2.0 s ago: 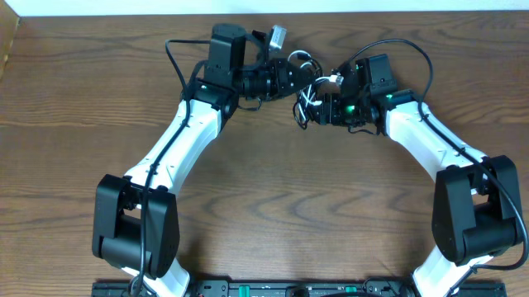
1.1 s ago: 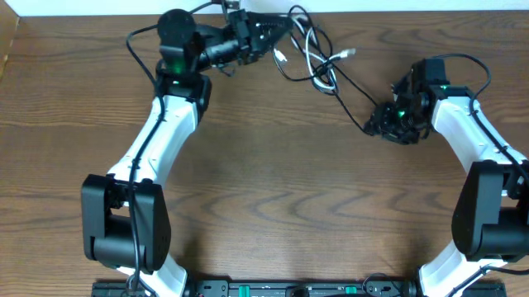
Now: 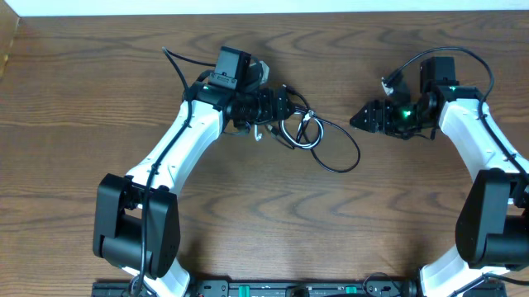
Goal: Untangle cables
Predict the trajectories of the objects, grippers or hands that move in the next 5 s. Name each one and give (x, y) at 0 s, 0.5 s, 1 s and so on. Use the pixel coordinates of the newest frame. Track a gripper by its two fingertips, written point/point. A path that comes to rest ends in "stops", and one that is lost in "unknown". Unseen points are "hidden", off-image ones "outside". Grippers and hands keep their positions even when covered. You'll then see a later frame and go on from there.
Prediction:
white cable: (296, 130) (296, 130) (292, 131) (292, 132) (293, 133) (292, 134) (293, 120) (294, 116) (307, 110) (331, 149) (326, 147)
black USB cable: (291, 124) (286, 128) (285, 126) (285, 126) (285, 126) (285, 128) (289, 107) (291, 109) (310, 107) (331, 139) (324, 139)
thin black cable: (322, 140) (322, 140) (321, 139) (321, 139) (321, 139) (318, 141) (319, 126) (313, 128) (327, 147) (362, 156) (351, 154)
robot's left gripper: (265, 117)/(294, 110) (268, 119)/(295, 119) (231, 110)/(262, 107) (272, 111)/(301, 113) (274, 123)/(289, 122) (288, 120)/(289, 119) (310, 87)/(311, 87) (317, 69)/(318, 68) (257, 37)/(257, 36) (234, 37)/(234, 36) (279, 93)/(291, 90)
robot's right gripper: (351, 122)/(372, 127) (344, 122)/(365, 126) (337, 121)/(360, 124) (338, 122)/(361, 125) (338, 123)/(363, 125) (335, 113)/(347, 112) (314, 98)/(327, 101) (302, 111)/(312, 115) (314, 129)/(331, 135) (340, 151)/(364, 154) (354, 109)/(376, 115)

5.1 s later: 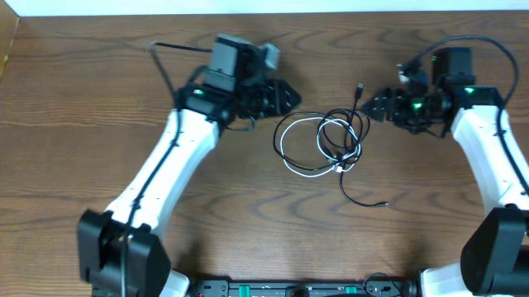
white cable: (325, 147) (324, 145) (321, 140) (304, 140) (303, 106) (308, 97) (305, 101) (311, 100) (318, 101) (306, 109) (297, 123)
black USB cable: (322, 139) (322, 137) (318, 132) (301, 134) (303, 95) (307, 92) (306, 99) (311, 107) (316, 117) (307, 126) (304, 136)
thin black cable: (349, 153) (348, 153) (343, 150) (326, 155) (304, 107) (310, 103) (314, 104) (326, 99) (347, 98) (351, 116) (345, 131)
robot's left gripper: (288, 104)/(303, 102) (350, 142)/(366, 159) (346, 154)/(354, 164) (330, 162)/(331, 163) (314, 80)/(315, 80) (315, 79)/(316, 79) (314, 65)/(315, 64) (317, 70)/(318, 69) (289, 74)/(289, 74) (254, 104)/(255, 104) (226, 110)/(228, 110)
robot's right gripper: (366, 108)/(389, 116) (388, 115)/(412, 126) (388, 117)/(412, 128) (379, 118)/(403, 127) (352, 90)/(370, 94) (319, 69)/(333, 71) (314, 82)/(327, 82) (335, 73)/(335, 73) (396, 114)/(396, 114) (400, 136)/(400, 136) (400, 130)/(402, 131)

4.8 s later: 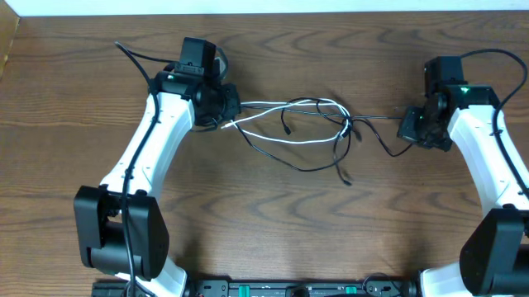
white cable: (294, 117) (302, 131) (304, 134) (306, 134) (307, 134) (307, 135) (305, 136) (307, 135) (317, 134) (298, 120) (289, 102)
black USB cable: (299, 134) (310, 141) (311, 142) (310, 143) (309, 143) (306, 145) (303, 146) (304, 145) (304, 143) (286, 129) (283, 107)
thin black cable: (347, 129) (342, 134) (341, 134) (341, 132) (341, 130) (341, 132) (341, 136) (339, 136) (338, 133) (303, 117) (288, 103)
robot's left gripper: (231, 111)/(232, 111) (258, 119)/(280, 115) (257, 92)/(283, 86) (288, 100)/(312, 100) (305, 120)/(325, 120) (313, 118)/(324, 118) (317, 122)/(319, 122) (326, 109)/(327, 109) (331, 109)/(332, 108) (286, 80)/(287, 79) (317, 36)/(318, 36)
robot's right gripper: (414, 137)/(414, 137) (375, 129)/(391, 132) (365, 123)/(386, 127) (365, 121)/(386, 125) (366, 126)/(386, 130) (366, 127)/(386, 131) (354, 113)/(373, 116) (336, 116)/(353, 118) (343, 125)/(353, 127) (371, 138)/(376, 140) (351, 107)/(371, 109)

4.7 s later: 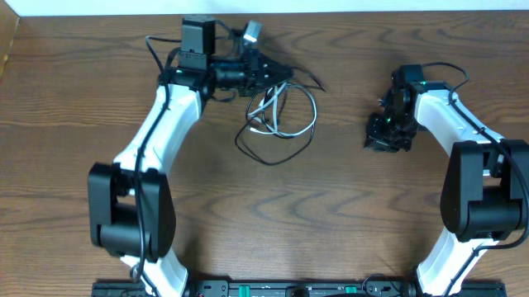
white cable: (282, 111) (294, 97) (307, 83) (311, 79) (335, 107) (339, 100) (338, 80) (341, 84) (344, 86) (346, 87) (342, 89)
black USB cable: (274, 120) (289, 98) (303, 76) (309, 66) (284, 81) (283, 103) (289, 112) (289, 114) (289, 116) stops
thin black cable: (279, 109) (295, 99) (310, 89) (316, 85) (338, 106) (340, 96) (339, 85) (342, 88) (344, 91) (346, 92) (342, 96)
robot's left gripper: (296, 73)/(296, 72) (316, 23)/(316, 23) (316, 24)/(316, 23) (314, 23)/(314, 22) (212, 31)/(212, 29) (229, 72)/(234, 67) (244, 83)/(269, 73) (304, 86)/(327, 92) (299, 88)/(314, 98) (334, 104)/(345, 117) (333, 98)/(334, 99)
robot's right gripper: (364, 145)/(371, 148) (356, 87)/(380, 85) (347, 71)/(367, 71) (327, 81)/(327, 81) (377, 109)/(377, 109) (353, 58)/(353, 58) (364, 24)/(364, 24) (363, 38)/(363, 38) (364, 46)/(364, 46) (363, 47)/(363, 47) (372, 46)/(377, 47)

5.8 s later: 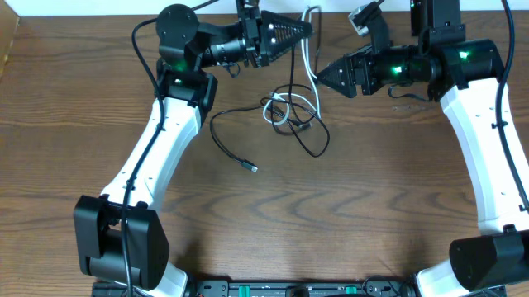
white cable: (298, 78) (295, 78) (292, 78) (294, 78) (306, 75) (353, 72) (376, 64) (382, 56) (393, 50) (401, 45) hidden
thin black cable: (298, 89) (290, 97) (282, 106) (279, 110) (281, 113) (318, 128) (325, 131) (315, 129) (312, 131) (307, 131) (290, 124)
robot's left gripper: (310, 28)/(310, 27) (303, 14)/(303, 13) (298, 5)/(297, 4) outside (298, 9)/outside (279, 61)/(291, 49) (266, 72)/(282, 65) (290, 86)/(312, 86) (327, 101)/(352, 103) (351, 122)/(353, 122) (308, 97)/(310, 97)
robot's right gripper: (319, 77)/(338, 66) (299, 78)/(310, 68) (335, 67)/(341, 59) (291, 77)/(297, 67) (321, 59)/(321, 59) (408, 13)/(408, 13) outside outside outside outside outside

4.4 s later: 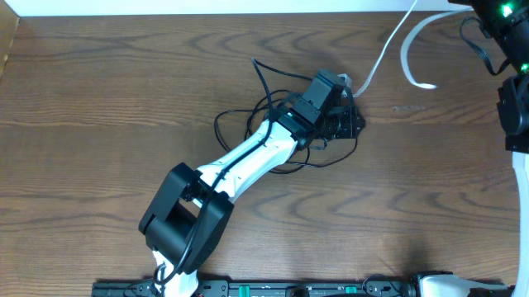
white cable: (401, 45) hidden hidden (468, 30) (478, 42) (473, 38) stops
thin black cable: (311, 132) (293, 125) (279, 120) (279, 124) (279, 124) (287, 121) (291, 120) (291, 120) (290, 119) (284, 110) (351, 94)
robot's left gripper: (349, 124)/(363, 123) (315, 110)/(316, 110) (304, 87)/(305, 87) (301, 91)/(305, 91) (300, 91)/(303, 90) (270, 81)/(291, 78) (192, 92)/(215, 79) (149, 100)/(173, 81) (145, 100)/(169, 82) (144, 98)/(173, 78) (178, 94)/(209, 80)
robot's right gripper: outside outside outside outside (481, 3)/(509, 15) (415, 19)/(452, 27) (300, 70)/(327, 66) (263, 111)/(277, 108) (266, 115)/(272, 114) (266, 103)/(266, 103) outside

